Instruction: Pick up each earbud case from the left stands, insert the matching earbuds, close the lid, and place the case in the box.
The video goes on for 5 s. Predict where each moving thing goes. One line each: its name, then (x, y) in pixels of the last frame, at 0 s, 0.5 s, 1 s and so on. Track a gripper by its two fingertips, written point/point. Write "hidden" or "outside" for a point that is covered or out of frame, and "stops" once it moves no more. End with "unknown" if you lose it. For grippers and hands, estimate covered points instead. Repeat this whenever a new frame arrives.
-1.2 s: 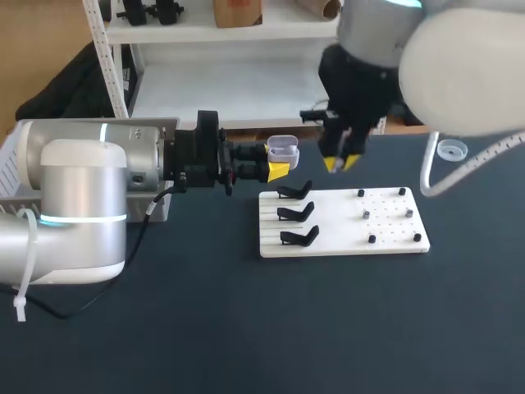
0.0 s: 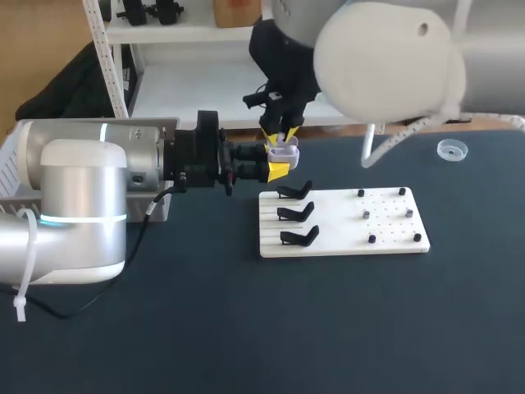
robot's right gripper: (274, 141)/(283, 138) (271, 143)/(280, 141) (272, 146)/(281, 144) (273, 150)/(281, 147) (272, 152)/(280, 149) (268, 153)/(283, 148) (267, 154)/(283, 147) (268, 155)/(286, 148) (266, 147)/(286, 140) (275, 112)/(295, 108) (284, 133)/(303, 129)

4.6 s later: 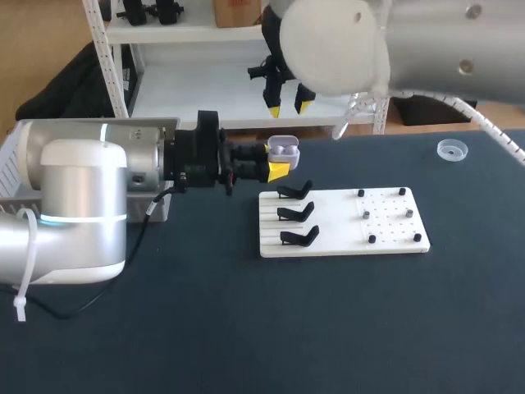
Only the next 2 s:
lavender earbud case: (283, 153) (281, 151) (280, 149) (278, 148) (198, 113)
robot's left gripper: (285, 158)/(287, 167) (285, 158)/(287, 167) (285, 158)/(287, 167) (280, 147)/(282, 157) (201, 108)/(205, 118)
robot's right gripper: (278, 114)/(298, 110) (284, 135)/(304, 131) (285, 144)/(307, 140) (302, 120)/(335, 123) (335, 170)/(384, 186)

